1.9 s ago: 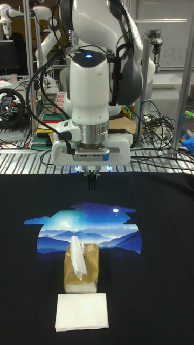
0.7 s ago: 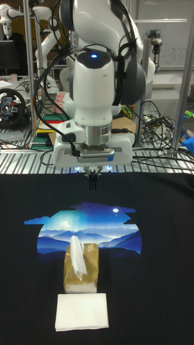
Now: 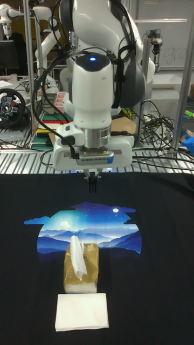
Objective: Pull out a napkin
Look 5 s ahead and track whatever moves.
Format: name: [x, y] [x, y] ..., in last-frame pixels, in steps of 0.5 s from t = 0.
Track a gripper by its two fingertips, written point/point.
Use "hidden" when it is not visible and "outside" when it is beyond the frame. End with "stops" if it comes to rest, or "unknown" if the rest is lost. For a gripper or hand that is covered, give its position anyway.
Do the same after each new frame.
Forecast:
robot gripper: [90, 193]/[95, 193] [91, 200]/[96, 200] [91, 208]/[96, 208] [90, 213]/[95, 212] [86, 216]/[91, 215] stops

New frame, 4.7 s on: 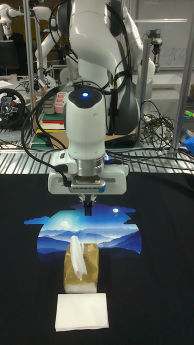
robot gripper: [86, 216]/[91, 216] [86, 216]/[91, 216] [86, 215]/[91, 215] [85, 215]/[90, 215] [85, 215]/[90, 215] [85, 215]/[90, 215] [85, 214]/[90, 214] [84, 214]/[89, 214] [82, 213]/[87, 213] stops

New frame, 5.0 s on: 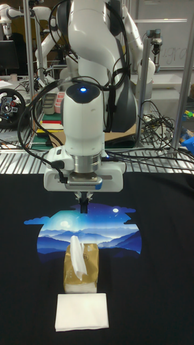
robot gripper: [82, 213]/[87, 213] [78, 218]/[89, 218] [75, 222]/[90, 223] [72, 226]/[92, 228] [69, 231]/[94, 232] [65, 235]/[96, 237] [63, 241]/[97, 243] [61, 248]/[95, 249] [60, 254]/[93, 255] [60, 258]/[93, 258] [60, 257]/[93, 257]

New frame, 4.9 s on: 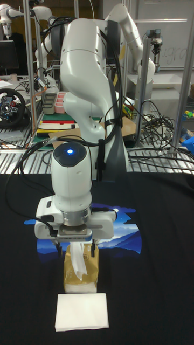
robot gripper: [60, 256]/[93, 257] [61, 257]/[93, 257] [61, 257]/[93, 257] [61, 257]/[94, 257] [61, 263]/[94, 262] [61, 268]/[94, 267] [62, 272]/[95, 271] [62, 267]/[95, 267] [61, 265]/[94, 265] stops

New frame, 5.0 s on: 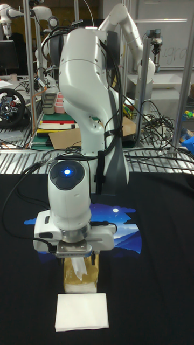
white napkin: [78, 258] [78, 258] [78, 258] [78, 258] [78, 258] [78, 260] [78, 262] [78, 262] [78, 263] [78, 262] [78, 261]
robot gripper: [60, 265]/[93, 265] [60, 265]/[93, 264] [61, 265]/[93, 264] [61, 266]/[93, 264] [61, 266]/[93, 264] [67, 265]/[87, 264] [74, 265]/[79, 265] [74, 266]/[78, 265] [73, 266]/[78, 266] [73, 265]/[78, 265] [73, 260]/[78, 260]

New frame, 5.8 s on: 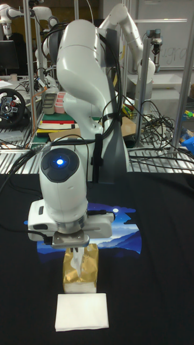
white napkin: [78, 258] [78, 258] [78, 258] [78, 258] [78, 257] [78, 257] [77, 256] [76, 255] [75, 255] [75, 253] [74, 252]
robot gripper: [72, 252]/[77, 252] [73, 251]/[78, 251] [74, 250]/[78, 250] [74, 249]/[79, 249] [75, 247]/[80, 246] [74, 245]/[79, 245] [73, 243]/[78, 243] [72, 242]/[77, 241] [71, 239]/[77, 239] [72, 237]/[77, 237] [72, 234]/[77, 234]

